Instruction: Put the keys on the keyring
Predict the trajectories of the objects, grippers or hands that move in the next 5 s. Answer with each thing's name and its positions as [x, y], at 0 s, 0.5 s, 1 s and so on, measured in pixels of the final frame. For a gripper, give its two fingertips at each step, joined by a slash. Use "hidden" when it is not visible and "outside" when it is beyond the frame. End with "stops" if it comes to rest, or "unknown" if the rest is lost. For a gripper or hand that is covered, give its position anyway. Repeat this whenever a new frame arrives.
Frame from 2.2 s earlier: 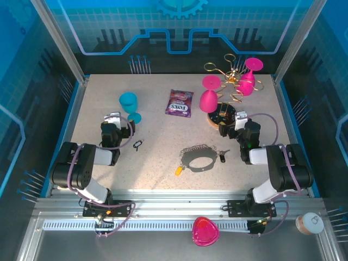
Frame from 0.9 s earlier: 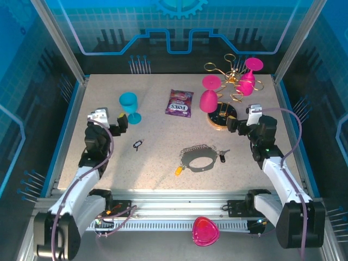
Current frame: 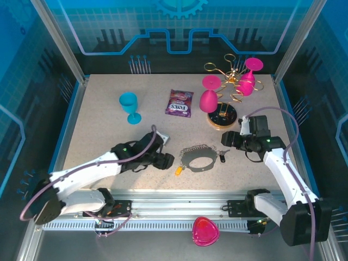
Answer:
metal keyring plate with tagged keys: [200, 158] [200, 158] [200, 158] [200, 158] [200, 158] [198, 151] stops
robot's left gripper: [158, 154]/[170, 159] [180, 156]/[188, 159] [179, 161]/[183, 162] [179, 162]/[182, 163] [180, 162]/[180, 162] [185, 146]/[185, 146] [192, 140]/[192, 140] [196, 138]/[196, 139] stops
robot's right gripper: [223, 139]/[235, 142] [223, 140]/[235, 142] [224, 139]/[235, 142] [224, 139]/[235, 142] [224, 140]/[235, 143] [225, 133]/[236, 134] [212, 130]/[217, 125] [206, 140]/[207, 135] [203, 141]/[203, 137] stops

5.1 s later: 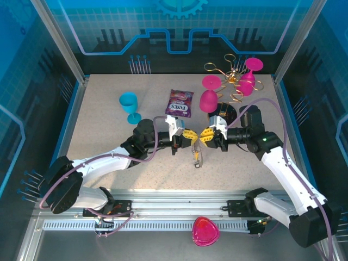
metal keyring plate with tagged keys: [197, 152] [196, 153] [194, 154] [193, 155] [194, 154] [194, 154] [193, 155] [192, 156] [185, 154] [177, 152] [155, 149]
robot's left gripper: [197, 137]/[197, 137] [197, 137]/[198, 138] [194, 140]/[195, 145] [194, 140]/[195, 145] [195, 143]/[195, 143] [195, 144]/[195, 144] [194, 144]/[194, 144] [193, 145]/[193, 146] [192, 147]/[192, 147] [176, 140]/[176, 140] [149, 139]/[149, 139]
robot's right gripper: [201, 139]/[201, 136] [200, 138]/[200, 138] [199, 140]/[199, 140] [197, 142]/[197, 142] [197, 142]/[196, 142] [202, 145]/[203, 140] [197, 144]/[197, 141] [195, 145]/[195, 144] [194, 148]/[195, 145] [203, 141]/[203, 140] [187, 140]/[188, 139]

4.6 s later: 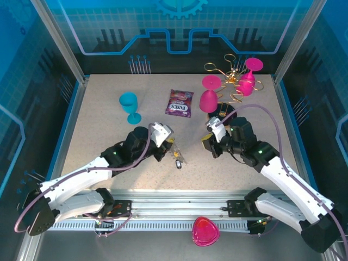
metal keyring plate with tagged keys: [175, 151] [150, 149] [120, 146] [105, 139] [106, 142] [109, 144] [112, 144] [115, 146] [115, 148] stops
robot's left gripper: [173, 141]/[173, 141] [143, 138]/[143, 138] [107, 131]/[108, 131] [97, 130]/[97, 130] [98, 131]/[98, 131] [98, 132]/[98, 132] [98, 132]/[98, 132] [98, 135]/[99, 135] [99, 137]/[99, 137] stops
robot's right gripper: [202, 140]/[203, 140] [184, 140]/[186, 139] [166, 136]/[169, 134] [142, 138]/[148, 136] [137, 139]/[145, 138] [142, 139]/[146, 139] [144, 140]/[145, 140] [150, 136]/[154, 133] [148, 143]/[148, 138] [145, 147]/[144, 142] [143, 147]/[143, 144]

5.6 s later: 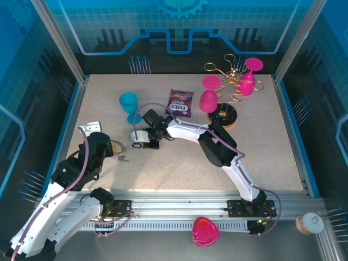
metal keyring plate with tagged keys: [114, 148] [120, 148] [163, 152] [175, 152] [178, 153] [179, 153] [179, 153] [179, 153] stops
key with black tag: [138, 145] [158, 145] [179, 153] [174, 157] [177, 155] [177, 153] [176, 151] stops
robot's left gripper: [100, 138]/[100, 138] [114, 136]/[115, 136] [154, 147]/[154, 147] [167, 154]/[167, 154] [172, 152]/[172, 152] [172, 152]/[172, 152] [172, 150]/[172, 150] [173, 148]/[173, 148] [174, 148]/[174, 148] [173, 147]/[173, 147] [173, 145]/[173, 145]
robot's right gripper: [143, 147]/[143, 146] [163, 142]/[163, 141] [183, 151]/[183, 151] [179, 154]/[179, 153] [180, 152]/[180, 152] [187, 141]/[187, 140] [182, 145]/[182, 145] [179, 149]/[179, 148] [178, 147]/[178, 147] stops

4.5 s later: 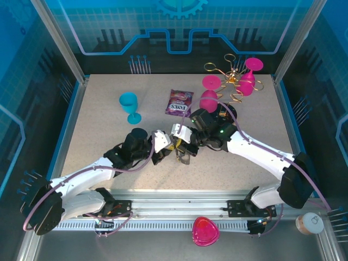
robot's right gripper: [178, 146]/[178, 146] [178, 145]/[178, 145] [180, 146]/[180, 146] [198, 128]/[198, 128] [181, 141]/[182, 141] [178, 147]/[178, 146] [181, 144]/[181, 144] [179, 145]/[179, 145] stops

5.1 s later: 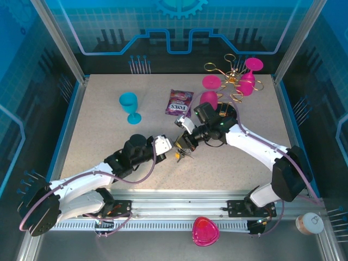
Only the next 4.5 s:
key with black tag: [177, 142] [177, 142] [177, 142] [176, 141] [189, 148] [200, 153] stops
robot's right gripper: [177, 144]/[178, 143] [178, 143]/[178, 143] [178, 143]/[179, 143] [180, 141]/[180, 141] [197, 140]/[198, 140] [201, 153]/[201, 153] [189, 141]/[190, 136] [179, 147]/[179, 142] [180, 151]/[180, 147] [177, 148]/[177, 148]

